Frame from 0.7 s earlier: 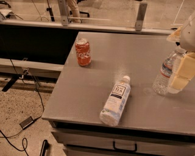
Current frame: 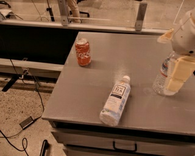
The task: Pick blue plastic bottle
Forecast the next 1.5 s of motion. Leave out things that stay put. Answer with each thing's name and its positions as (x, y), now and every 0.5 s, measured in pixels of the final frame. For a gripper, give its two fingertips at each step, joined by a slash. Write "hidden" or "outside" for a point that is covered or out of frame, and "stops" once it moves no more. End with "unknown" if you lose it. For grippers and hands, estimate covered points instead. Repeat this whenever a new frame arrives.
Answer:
blue plastic tea bottle: (116, 102) (116, 102) (116, 102) (113, 99)
robot gripper: (158, 41)/(166, 94) (121, 56)/(147, 107) (95, 76)/(137, 118) (96, 95)/(125, 116)

